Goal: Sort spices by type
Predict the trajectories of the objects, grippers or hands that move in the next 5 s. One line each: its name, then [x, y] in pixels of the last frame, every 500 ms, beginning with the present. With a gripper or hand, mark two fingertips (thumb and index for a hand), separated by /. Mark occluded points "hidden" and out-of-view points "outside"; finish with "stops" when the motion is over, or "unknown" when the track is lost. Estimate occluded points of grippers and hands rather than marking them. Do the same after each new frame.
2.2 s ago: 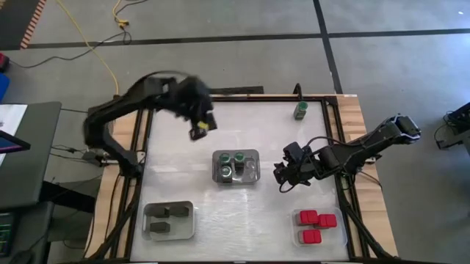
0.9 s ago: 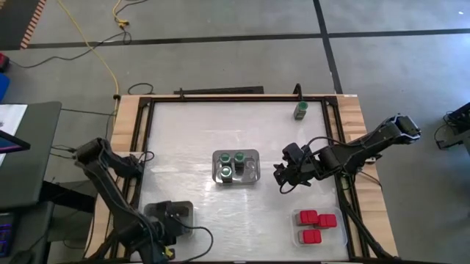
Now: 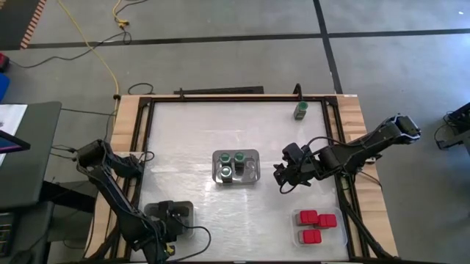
robot's left gripper: [180, 222]/[180, 229] [180, 224]/[180, 232] [179, 222]/[179, 230] [179, 221]/[179, 230] [180, 219]/[180, 230] [179, 218]/[179, 232] [179, 206]/[178, 220] [194, 159]/[195, 172] [196, 133]/[197, 145] [189, 114]/[194, 124] [192, 110]/[197, 118]
robot's right gripper: [273, 165]/[282, 158] [273, 165]/[282, 158] [273, 165]/[282, 158] [273, 165]/[282, 158] [273, 165]/[282, 158] [273, 165]/[282, 158] [273, 165]/[282, 158] [270, 166]/[279, 159] [268, 148]/[281, 143] [269, 133]/[286, 130] [272, 113]/[286, 103]

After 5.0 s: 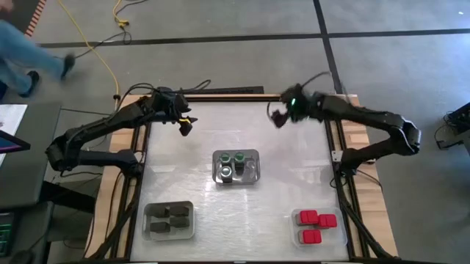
hand on the right: outside [339, 263]/[345, 255] [340, 262]/[344, 251] [340, 260]/[343, 245] [342, 261]/[345, 249] [344, 262]/[348, 255] [345, 263]/[350, 260] outside outside outside outside
robot's left gripper: [192, 110]/[197, 118] [193, 109]/[198, 116] [192, 109]/[198, 117] [192, 109]/[198, 117] [192, 109]/[198, 117] [192, 109]/[198, 117] [192, 109]/[198, 117] [192, 109]/[198, 117] [198, 115]/[201, 125] [207, 138]/[208, 148] [207, 148]/[208, 160]
robot's right gripper: [272, 113]/[286, 103] [295, 110]/[300, 97] [298, 115]/[298, 102] [303, 118]/[303, 106] [304, 115]/[305, 105] [301, 115]/[304, 107] [297, 119]/[298, 110] [294, 126]/[296, 117] [290, 140]/[295, 131] [282, 161]/[285, 149] [272, 167]/[275, 155]

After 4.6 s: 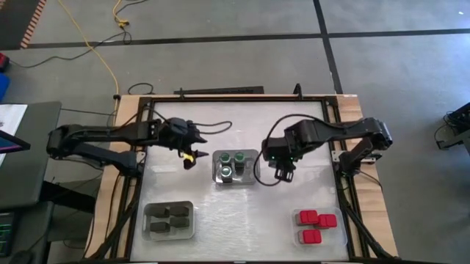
robot's left gripper: [207, 142]/[209, 152] [208, 149]/[208, 160] [208, 148]/[207, 160] [206, 149]/[206, 161] [206, 149]/[206, 161] [206, 149]/[206, 161] [206, 149]/[206, 160] [206, 149]/[206, 160] [206, 149]/[206, 160] [206, 149]/[206, 160] [197, 155]/[196, 167]
robot's right gripper: [282, 164]/[285, 152] [266, 168]/[269, 157] [252, 172]/[253, 160] [248, 177]/[248, 166] [243, 180]/[244, 169] [244, 180]/[244, 168] [244, 179]/[244, 167] [243, 179]/[243, 167] [243, 180]/[243, 166] [243, 174]/[244, 159] [253, 163]/[257, 147]

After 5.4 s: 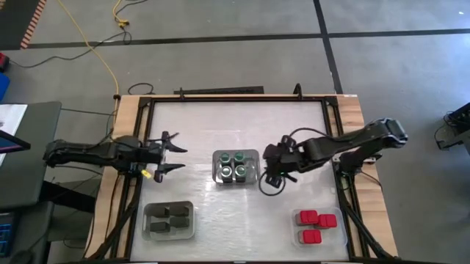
robot's right gripper: [264, 169]/[270, 154] [269, 167]/[276, 154] [271, 167]/[277, 153] [269, 169]/[274, 155] [272, 168]/[274, 154] [283, 168]/[284, 156] [292, 171]/[290, 158] [292, 167]/[290, 154] [289, 171]/[288, 157] stops

